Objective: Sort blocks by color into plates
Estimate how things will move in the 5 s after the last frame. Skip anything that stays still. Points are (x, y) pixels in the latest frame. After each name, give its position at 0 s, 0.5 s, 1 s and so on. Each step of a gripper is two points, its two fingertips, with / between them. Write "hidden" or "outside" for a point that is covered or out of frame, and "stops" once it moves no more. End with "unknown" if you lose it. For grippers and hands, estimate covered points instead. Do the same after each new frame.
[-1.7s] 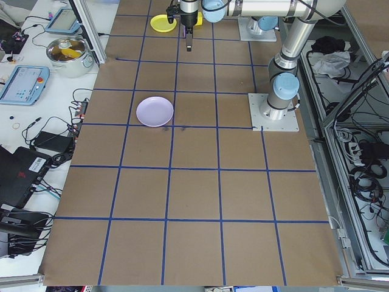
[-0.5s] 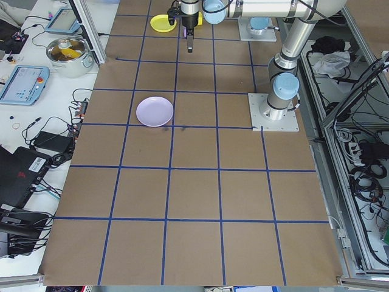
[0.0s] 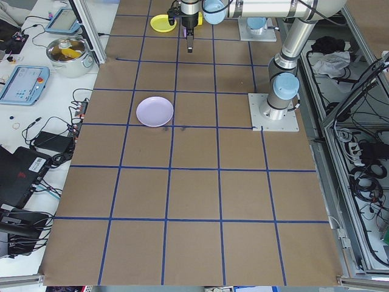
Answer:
yellow block: (198, 19) (198, 19) (193, 18) (179, 18) (164, 18) (161, 20) stops
purple block: (188, 32) (188, 32) (188, 32) (188, 32) (188, 32) (188, 32) (188, 32) (188, 32) (189, 35) (191, 46) (194, 58)
right gripper: (198, 21)/(196, 17) (198, 20)/(196, 16) (193, 19)/(192, 16) (179, 19)/(178, 16) (166, 19)/(164, 16) (163, 13)/(161, 10) (172, 19)/(170, 16) (182, 27)/(180, 24) (190, 36)/(189, 32) (193, 49)/(191, 44) (196, 61)/(194, 56)

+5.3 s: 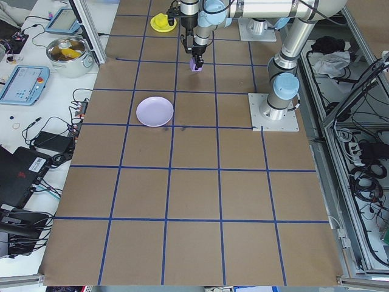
purple block: (196, 65) (196, 72) (192, 67) (189, 63) (189, 63) (189, 63) (189, 63) (189, 63) (189, 63) (188, 62) (185, 63)
left gripper: (190, 53)/(190, 49) (190, 53)/(190, 49) (190, 53)/(190, 49) (190, 54)/(190, 49) (190, 53)/(190, 49) (189, 53)/(190, 49) (189, 55)/(190, 50) (191, 59)/(190, 55) (190, 64)/(189, 59) (188, 64)/(188, 59) (186, 66)/(185, 61)
right gripper: (198, 69)/(196, 63) (198, 74)/(196, 69) (189, 55)/(189, 51) (182, 38)/(183, 35) outside outside outside outside outside outside outside

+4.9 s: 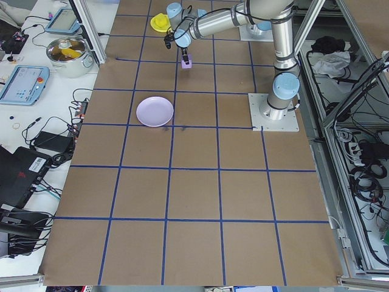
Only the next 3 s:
purple block: (187, 61) (171, 74) (159, 89) (155, 104) stops
left gripper: (187, 64)/(187, 60) (171, 77)/(171, 73) (158, 92)/(159, 87) (154, 107)/(155, 102) (152, 105)/(154, 101) (165, 75)/(165, 70) (176, 47)/(176, 43)

